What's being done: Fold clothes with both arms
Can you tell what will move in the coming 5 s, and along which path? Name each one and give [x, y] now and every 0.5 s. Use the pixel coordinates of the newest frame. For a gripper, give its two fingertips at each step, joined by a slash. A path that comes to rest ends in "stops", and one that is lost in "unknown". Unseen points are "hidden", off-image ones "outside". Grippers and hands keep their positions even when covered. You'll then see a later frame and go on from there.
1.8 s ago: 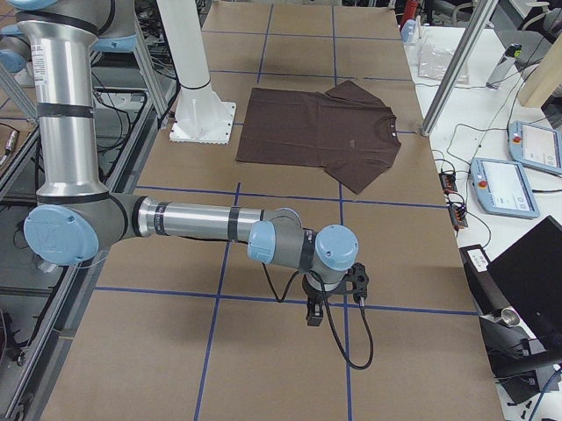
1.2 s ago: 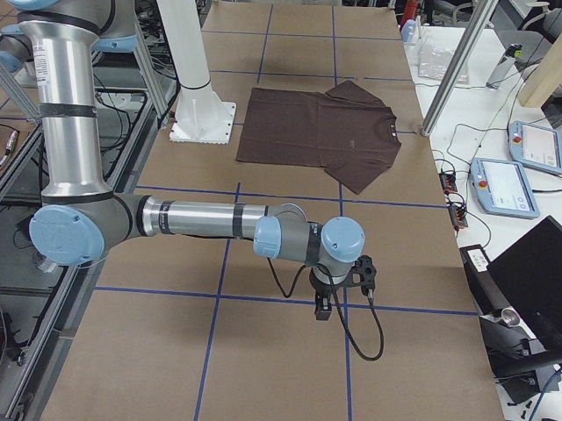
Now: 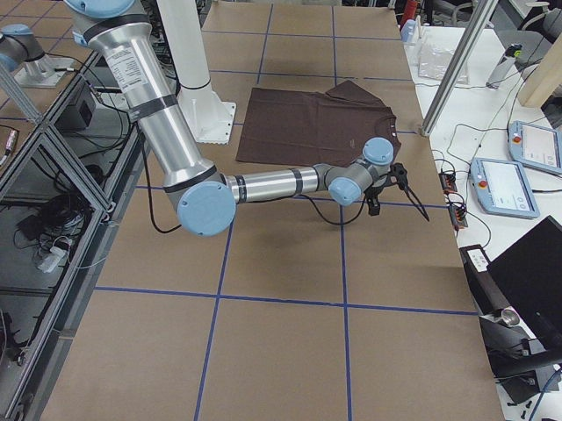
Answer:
robot's left gripper: outside/[340, 0] outside/[342, 2] outside/[342, 2] outside/[343, 2] outside/[343, 2] outside/[344, 3] outside/[345, 3] outside/[346, 3] [357, 9]/[352, 17] [356, 41]/[355, 48] [353, 66]/[355, 75]
robot's right gripper: [365, 191]/[371, 213] [361, 176]/[365, 195] [355, 178]/[358, 196] [353, 184]/[355, 197] [355, 185]/[356, 192] [359, 174]/[359, 174] [359, 143]/[359, 143] [355, 138]/[355, 138] [352, 133]/[354, 142] [346, 140]/[348, 156] [347, 151]/[351, 169]

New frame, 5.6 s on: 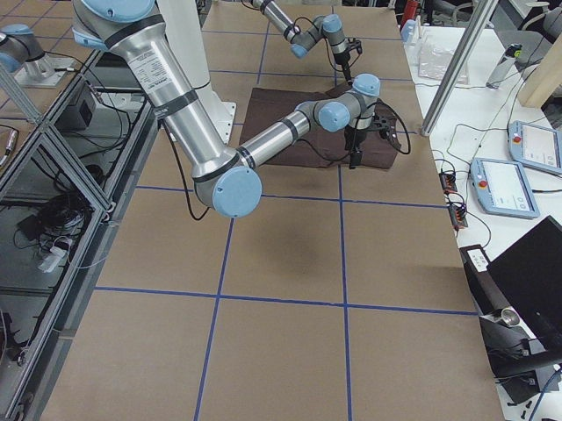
robot's left gripper: [348, 77]/[350, 86] [347, 79]/[349, 86] [347, 79]/[349, 86] [349, 82]/[349, 85] [351, 83]/[351, 84] [358, 87]/[358, 87] [354, 101]/[355, 102] [350, 94]/[354, 101] [332, 74]/[334, 82] [324, 65]/[325, 73] [324, 64]/[324, 73]
robot's right gripper: [347, 151]/[351, 168] [347, 150]/[351, 167] [347, 150]/[351, 167] [347, 150]/[351, 168] [347, 150]/[351, 167] [347, 149]/[351, 167] [346, 150]/[350, 168] [345, 149]/[347, 167] [324, 148]/[324, 167] [275, 143]/[270, 159] [246, 148]/[240, 163]

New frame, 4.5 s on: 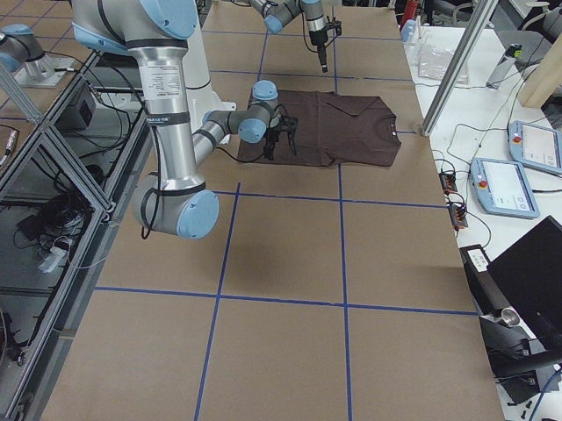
robot's left gripper: [324, 65]/[325, 73] [324, 64]/[324, 73] [324, 64]/[324, 72] [324, 64]/[324, 72] [324, 64]/[324, 72] [324, 64]/[324, 72] [322, 65]/[323, 73] [286, 72]/[290, 79] [256, 80]/[262, 88] [252, 85]/[258, 93] [253, 85]/[258, 93]
robot's right gripper: [276, 143]/[271, 159] [247, 148]/[241, 163] [242, 148]/[236, 163] [243, 149]/[237, 164] [245, 152]/[240, 165] [243, 157]/[241, 162] [242, 157]/[242, 158] [247, 148]/[247, 148] [249, 143]/[249, 144] stops

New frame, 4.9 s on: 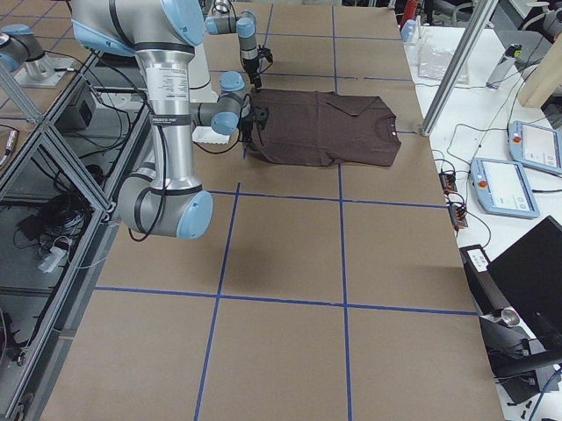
dark brown T-shirt: [319, 128] [319, 127] [319, 126] [316, 125] [312, 126] [307, 127] [315, 127] [324, 128] [332, 128] [335, 128] [336, 129]
robot's left gripper: [253, 85]/[258, 93] [254, 87]/[257, 93] [255, 90]/[255, 91] [253, 83]/[253, 83] [245, 76]/[246, 76] [245, 71]/[245, 71] [275, 68]/[275, 68] [305, 71]/[305, 71] [333, 75]/[333, 75] [343, 79]/[343, 79] [348, 83]/[348, 83]
robot's right gripper: [250, 142]/[249, 142] [251, 142]/[251, 142] [253, 142]/[253, 142] [252, 140]/[251, 140] [231, 134]/[230, 134] [237, 133]/[237, 133] [279, 130]/[279, 131] [325, 135]/[325, 135] [349, 142]/[349, 143] [365, 150]/[365, 151] [372, 147]/[372, 147]

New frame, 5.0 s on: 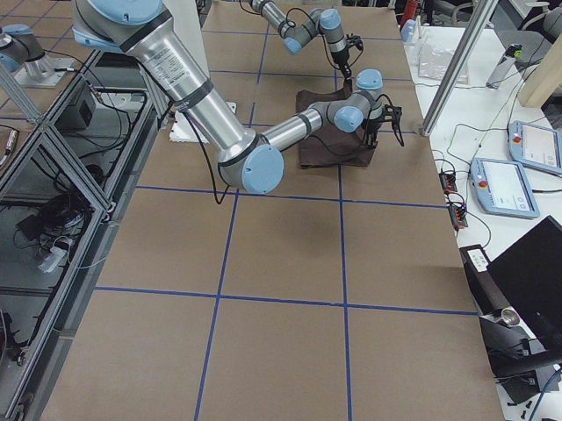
dark brown T-shirt: [336, 129] [336, 130] [336, 131] [336, 131] [336, 131] [336, 131] [336, 131] [315, 143] [302, 150] [290, 156] [281, 160]
robot's left gripper: [348, 83]/[348, 83] [350, 84]/[350, 84] [353, 79]/[357, 86] [351, 73]/[357, 82] [350, 70]/[356, 79] [350, 70]/[356, 79] [350, 70]/[356, 79] [349, 69]/[355, 78] [343, 71]/[349, 80] [320, 80]/[327, 88] [282, 101]/[289, 109]
robot's right gripper: [372, 147]/[372, 147] [374, 150]/[373, 151] [371, 141]/[369, 154] [332, 145]/[328, 163] [306, 154]/[302, 171] [305, 158]/[302, 170] [303, 165]/[303, 165] [277, 173]/[277, 173] [224, 176]/[224, 177] [234, 152]/[232, 166] [274, 124]/[271, 145]

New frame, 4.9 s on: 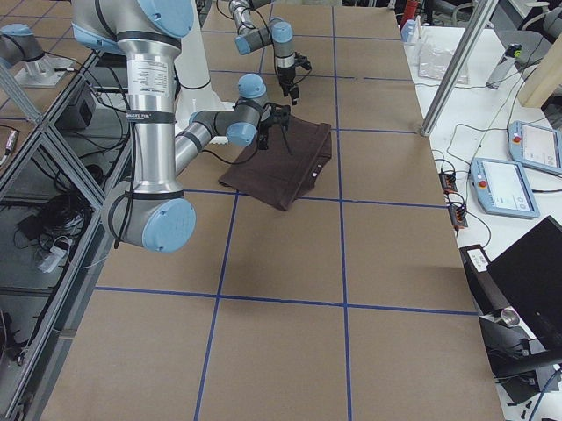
dark brown T-shirt: [281, 160] [281, 160] [281, 160] [282, 157] [284, 154] [291, 147] [306, 137] [313, 136] [320, 135] [325, 135] [325, 135]
robot's left gripper: [286, 97]/[294, 105] [278, 107]/[285, 114] [277, 110]/[283, 115] [279, 112]/[280, 114] [282, 112]/[282, 112] [306, 101]/[306, 101] [337, 98]/[337, 98] [362, 103]/[362, 104] [371, 110]/[371, 110] [373, 101]/[379, 107] [363, 88]/[369, 96]
robot's right gripper: [269, 128]/[266, 148] [279, 121]/[276, 142] [280, 122]/[277, 142] [281, 122]/[278, 143] [282, 122]/[279, 143] [283, 123]/[279, 144] [284, 126]/[281, 147] [285, 128]/[282, 148] [286, 128]/[282, 149] [287, 133]/[283, 153] [291, 135]/[289, 153]

